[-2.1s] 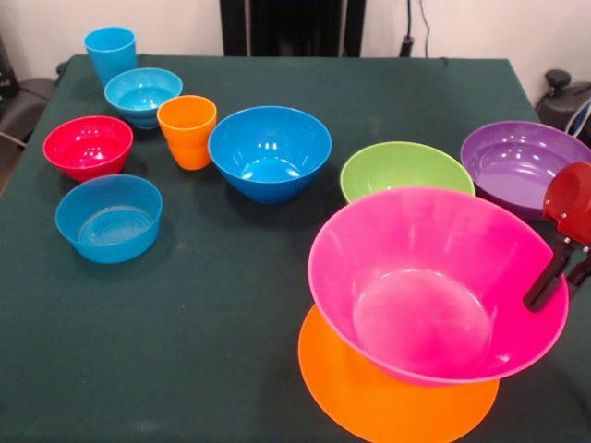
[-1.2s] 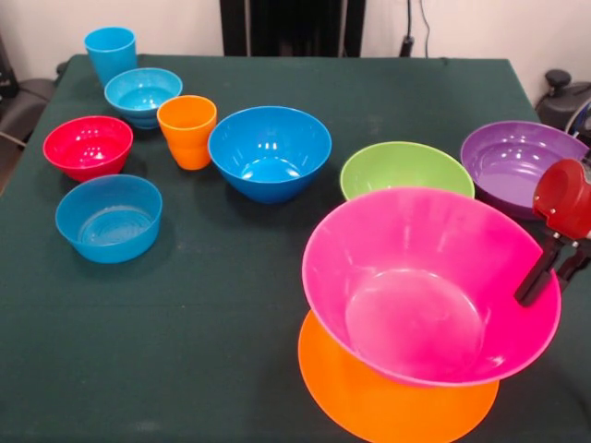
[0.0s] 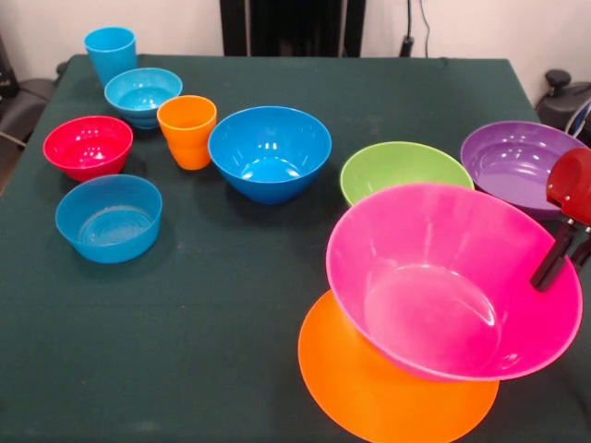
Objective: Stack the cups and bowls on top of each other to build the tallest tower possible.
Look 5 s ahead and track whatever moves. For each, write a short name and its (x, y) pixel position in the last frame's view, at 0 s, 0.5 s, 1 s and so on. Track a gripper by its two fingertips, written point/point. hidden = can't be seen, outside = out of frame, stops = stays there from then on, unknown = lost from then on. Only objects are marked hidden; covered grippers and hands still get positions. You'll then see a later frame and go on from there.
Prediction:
large pink bowl: (453, 282) (457, 283) (456, 283) (456, 282) (449, 280) (437, 274) (428, 268) (424, 268) stops
red and black gripper: (538, 286)/(554, 294) (539, 284)/(555, 292) (539, 283)/(555, 292) (539, 283)/(554, 292) (534, 283)/(550, 291) (524, 279)/(540, 287) (514, 274)/(530, 282) (512, 275)/(527, 284) (509, 275)/(524, 284) (507, 274)/(523, 282) (508, 270)/(524, 279)

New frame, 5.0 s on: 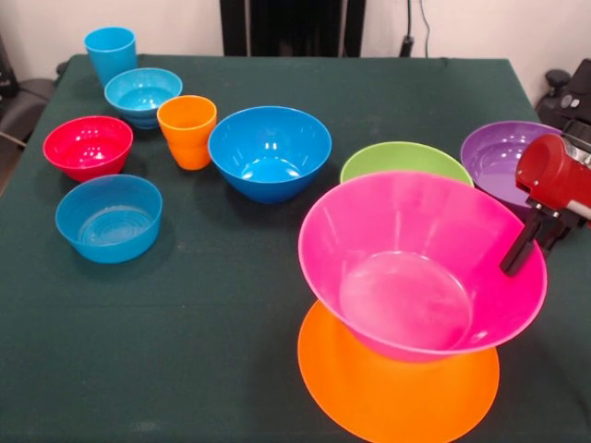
red and black gripper: (508, 270)/(524, 279) (509, 269)/(525, 277) (510, 269)/(525, 277) (509, 269)/(525, 278) (500, 266)/(530, 281) (493, 263)/(536, 284) (491, 262)/(537, 284) (497, 253)/(543, 275) (513, 229)/(561, 252) (532, 187)/(583, 213) (528, 146)/(575, 172)

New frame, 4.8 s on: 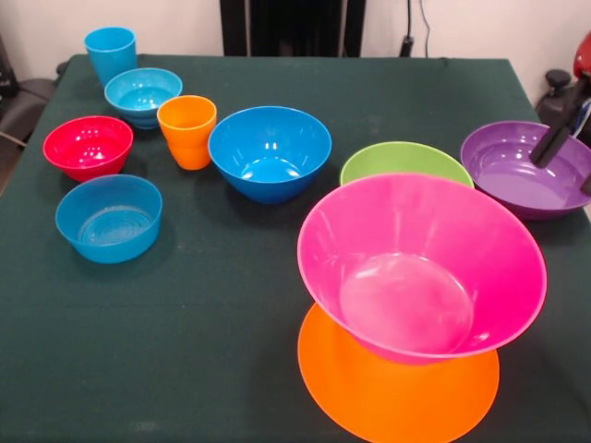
red and black gripper: (537, 162)/(588, 189) (519, 129)/(562, 154) (514, 123)/(550, 143) (501, 131)/(537, 151) (503, 134)/(539, 152) (515, 132)/(552, 151) (528, 133)/(566, 152) (538, 141)/(576, 159) (535, 145)/(570, 163) (529, 139)/(563, 159) (532, 132)/(567, 153)

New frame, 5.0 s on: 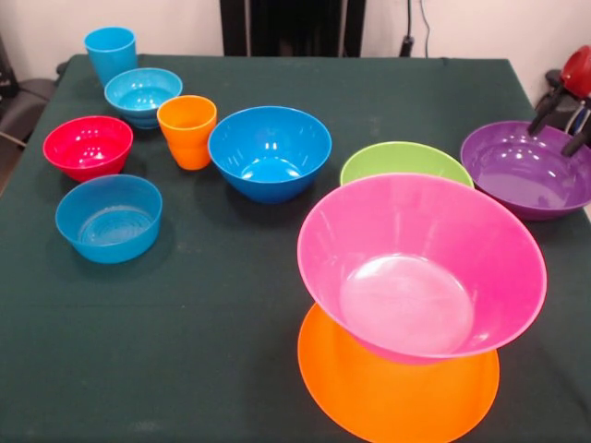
shallow purple bowl: (533, 171) (533, 171) (533, 171) (533, 171) (541, 168) (554, 170) (552, 172) (550, 172) (544, 169) (535, 157) (515, 127)
red and black gripper: (533, 131)/(567, 152) (547, 127)/(582, 150) (573, 135)/(589, 158) (589, 148)/(589, 171) (587, 159)/(589, 181) (578, 164)/(589, 179) (577, 164)/(589, 175) (580, 165)/(589, 176) (589, 165)/(589, 175) (588, 161)/(589, 171) (574, 130)/(585, 140)

